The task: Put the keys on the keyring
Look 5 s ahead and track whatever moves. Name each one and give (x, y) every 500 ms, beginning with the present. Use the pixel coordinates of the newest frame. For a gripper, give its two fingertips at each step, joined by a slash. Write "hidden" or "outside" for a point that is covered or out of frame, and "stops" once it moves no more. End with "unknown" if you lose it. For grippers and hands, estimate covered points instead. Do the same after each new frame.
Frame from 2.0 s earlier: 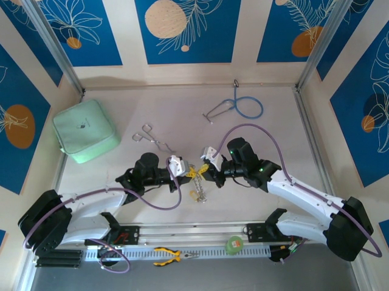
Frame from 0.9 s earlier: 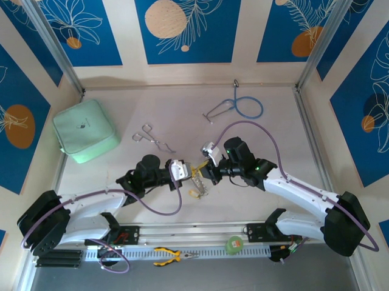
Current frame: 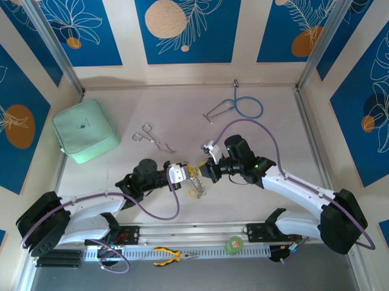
metal ring plate with keyrings: (195, 179) (196, 178) (197, 179) (198, 179) (199, 178) (194, 178) (195, 181) (195, 183) stops
key with yellow head: (197, 168) (198, 167) (199, 168) (199, 167) (200, 165) (215, 162) (208, 164) (202, 167) (200, 173) (199, 179) (196, 179)
robot's left gripper: (193, 170)/(193, 170) (194, 168)/(194, 169) (194, 169)/(194, 170) (195, 168)/(195, 169) (194, 168)/(195, 169) (193, 169)/(193, 169) (191, 170)/(191, 170) (194, 175)/(194, 175) (196, 180)/(196, 180) (197, 179)/(197, 180) (189, 171)/(192, 179)
robot's right gripper: (198, 168)/(198, 168) (200, 164)/(200, 164) (200, 166)/(200, 166) (200, 165)/(200, 165) (200, 164)/(200, 164) (215, 160)/(215, 159) (209, 166)/(212, 165) (203, 171)/(205, 166) (201, 180)/(201, 174) (199, 180)/(199, 180) (199, 175)/(199, 175)

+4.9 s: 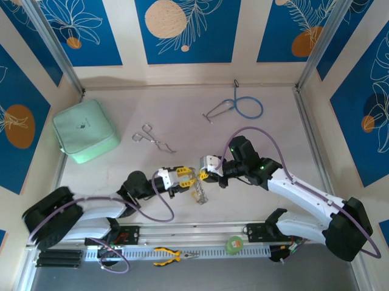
metal ring plate with keyrings: (196, 186) (193, 186) (190, 187) (190, 185) (187, 184) (185, 182) (183, 181) stops
key with yellow head: (197, 178) (192, 180) (187, 181) (190, 178) (204, 165) (203, 167) (203, 165) (203, 165) (204, 165) (206, 167) (208, 169)
robot's left gripper: (192, 172)/(194, 180) (185, 174)/(187, 182) (187, 176)/(188, 180) (186, 176)/(186, 176) (184, 175)/(184, 176) (178, 172)/(178, 172) (177, 170)/(177, 170) (177, 170)/(177, 170) (178, 170)/(178, 170) stops
robot's right gripper: (199, 176)/(199, 176) (196, 176)/(196, 176) (191, 178)/(191, 177) (195, 175)/(196, 168) (207, 164)/(211, 161) (204, 165)/(212, 164) (202, 162)/(209, 161) (205, 161)/(208, 161) (205, 161)/(205, 161) (212, 166)/(212, 166) (211, 168)/(215, 169)

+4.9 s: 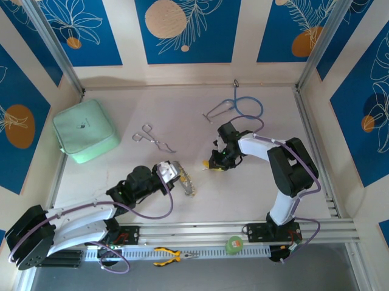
key with yellow head: (208, 169) (208, 169) (208, 169) (209, 167) (209, 162) (201, 162) (193, 166) (191, 168) (191, 168) (189, 166) (188, 165)
robot's right gripper: (212, 169)/(215, 169) (210, 166)/(214, 167) (211, 167)/(214, 167) (213, 167)/(213, 167) (211, 154)/(211, 154) (202, 157)/(202, 157) (191, 164)/(191, 164) (190, 167)/(190, 167) (191, 164)/(191, 164) (189, 162)/(189, 162) (188, 161)/(188, 161)

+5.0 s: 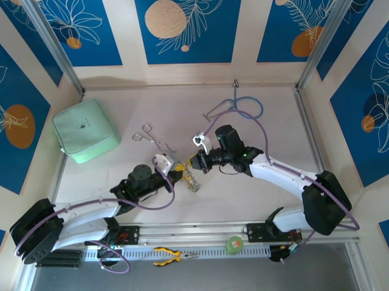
key with yellow head: (188, 165) (187, 164) (186, 163) (188, 165) (194, 162) (195, 167) (193, 169) (191, 173) stops
robot's right gripper: (188, 161)/(188, 161) (187, 160)/(187, 160) (185, 159)/(185, 159) (189, 163)/(189, 163) (197, 156)/(197, 156) (199, 166)/(199, 166) (194, 164)/(194, 164) (193, 169)/(193, 169) stops

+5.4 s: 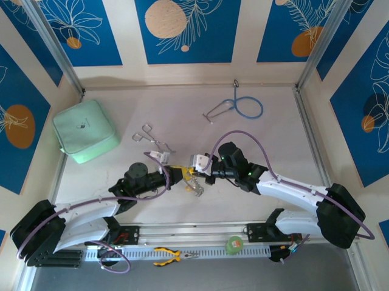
key with yellow head: (190, 172) (190, 173) (192, 172) (197, 161) (193, 170) (192, 169) (191, 169) (190, 168) stops
robot's right gripper: (190, 169)/(190, 169) (191, 171)/(191, 171) (192, 170)/(192, 170) (197, 158)/(197, 158) (193, 168)/(193, 168) (191, 168)/(192, 168) (190, 168)/(190, 168) (189, 167)/(189, 167) (187, 166)/(187, 166) stops

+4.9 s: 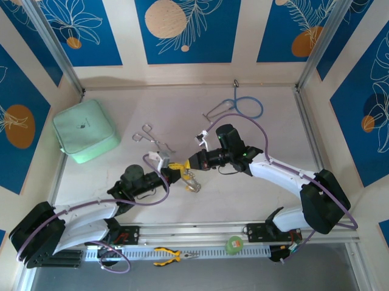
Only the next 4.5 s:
key with yellow head: (187, 167) (191, 174) (194, 181) stops
robot's left gripper: (183, 166)/(184, 167) (183, 167)/(183, 167) (182, 167)/(182, 167) (182, 167)/(182, 167) (183, 164)/(183, 165) (180, 164)/(180, 164) (174, 160)/(178, 162) (159, 151)/(169, 159) (176, 162)/(180, 174) (179, 163)/(181, 170)
robot's right gripper: (185, 166)/(185, 166) (183, 169)/(183, 169) (192, 165)/(196, 165) (196, 166)/(198, 160) (195, 174)/(197, 164) (191, 184)/(197, 174) (191, 179)/(191, 179) (193, 173)/(194, 173) (192, 178)/(192, 178) (192, 178)/(192, 178)

